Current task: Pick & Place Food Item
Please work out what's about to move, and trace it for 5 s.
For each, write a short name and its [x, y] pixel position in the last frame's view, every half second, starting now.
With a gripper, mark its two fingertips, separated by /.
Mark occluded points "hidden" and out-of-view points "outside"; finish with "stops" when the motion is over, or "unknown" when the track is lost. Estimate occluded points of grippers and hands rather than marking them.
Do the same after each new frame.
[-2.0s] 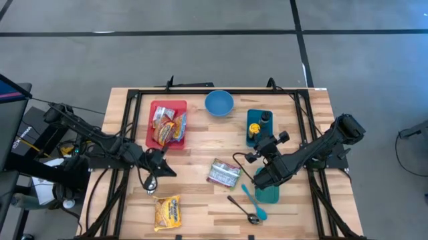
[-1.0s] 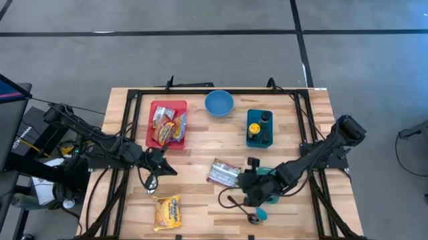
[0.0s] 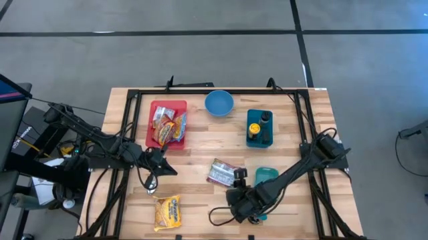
pink and silver food packet: [224, 173] [224, 173] [224, 173] [224, 173] [223, 172] [223, 172] [224, 173] [225, 172] [222, 165] [215, 149] [213, 163]
robot's left gripper: [177, 174]/[177, 174] [177, 174]/[177, 174] [177, 174]/[177, 174] [177, 174]/[177, 174] [177, 174]/[177, 174] [177, 174]/[177, 174] [178, 173]/[178, 173] [179, 168]/[179, 168] [181, 161]/[181, 161] [181, 154]/[181, 154] [181, 154]/[181, 154]
robot's right gripper: [232, 190]/[231, 185] [233, 190]/[232, 185] [234, 190]/[232, 182] [234, 187]/[233, 182] [232, 184]/[232, 182] [232, 183]/[232, 183] [231, 183]/[231, 183] [230, 175]/[230, 175] [226, 162]/[226, 162] [222, 145]/[222, 145] [219, 156]/[219, 156]

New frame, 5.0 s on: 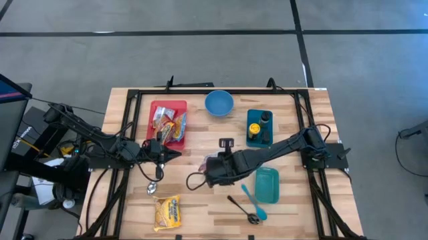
pink and silver food packet: [213, 163] [197, 158] [191, 161] [191, 175] [193, 174] [190, 172] [188, 170] [199, 164] [205, 154] [206, 151] [206, 149]
robot's left gripper: [181, 154]/[181, 154] [181, 154]/[181, 154] [181, 155]/[181, 155] [181, 154]/[181, 154] [181, 154]/[181, 154] [181, 154]/[181, 154] [181, 154]/[181, 154] [181, 154]/[181, 154] [182, 151]/[182, 151] [188, 149]/[189, 152] [188, 144]/[190, 156]
robot's right gripper: [219, 156]/[219, 156] [206, 154]/[206, 154] [198, 157]/[198, 157] [198, 169]/[198, 169] [200, 171]/[200, 171] [198, 174]/[198, 174] [195, 168]/[195, 168] [208, 161]/[208, 161] [217, 153]/[217, 153] [217, 148]/[217, 148] [217, 148]/[217, 148]

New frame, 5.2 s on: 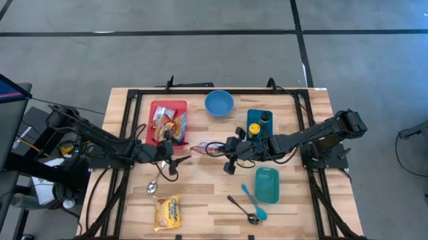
robot's left gripper: [189, 144]/[191, 156] [194, 143]/[197, 155] [195, 147]/[197, 156] [196, 150]/[196, 154] [196, 151]/[196, 152] [196, 151]/[196, 152] [196, 151]/[196, 152] [196, 151]/[196, 152] [196, 151]/[196, 152] [196, 151]/[196, 151] [195, 139]/[195, 140]
robot's right gripper: [217, 148]/[217, 148] [217, 150]/[217, 150] [217, 151]/[217, 151] [217, 151]/[217, 151] [217, 151]/[217, 151] [217, 151]/[217, 151] [217, 151]/[217, 151] [217, 154]/[217, 151] [219, 154]/[220, 149] [223, 153]/[224, 148] [226, 148]/[227, 144]

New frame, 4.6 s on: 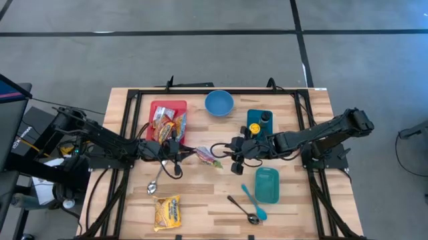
pink and silver food packet: [208, 157] [205, 141] [191, 116] [175, 101] [171, 101] [170, 104] [169, 107] [171, 109] stops
robot's left gripper: [197, 150]/[197, 151] [193, 135]/[193, 136] [177, 110]/[177, 111] [164, 98]/[165, 98] [160, 96]/[161, 96] [161, 99]/[162, 99] [163, 102]/[164, 103] [165, 104]/[167, 105] [166, 104]/[169, 107] [167, 105]/[173, 110] [169, 106]/[174, 111]

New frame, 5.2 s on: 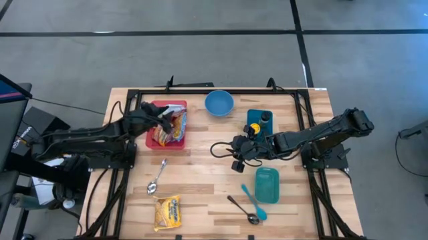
robot's left gripper: [169, 106]/[174, 110] [170, 108]/[171, 109] [173, 115]/[173, 115] [176, 118]/[176, 118] [182, 135]/[182, 135] [179, 161]/[179, 161] [175, 179]/[175, 179] [177, 182]/[177, 183] [176, 187]/[174, 190] [176, 191]/[173, 197] [180, 193]/[176, 200]

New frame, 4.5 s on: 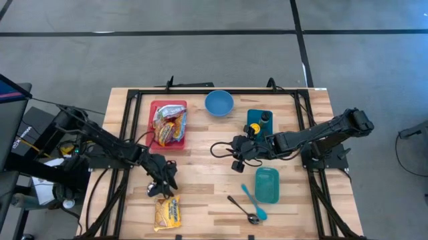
yellow ramen packet: [167, 213] [167, 213] [166, 214] [166, 214] [166, 214] [166, 214] [171, 210] [181, 206] [197, 189] [206, 163] [196, 143]
robot's left gripper: [176, 191]/[173, 197] [180, 193]/[176, 200] [178, 197]/[175, 204] [177, 199]/[174, 204] [175, 200]/[174, 202] [175, 201]/[175, 201] [180, 198]/[180, 198] [186, 194]/[186, 194] [193, 184]/[193, 184] [202, 156]/[202, 156] [191, 138]/[191, 138]

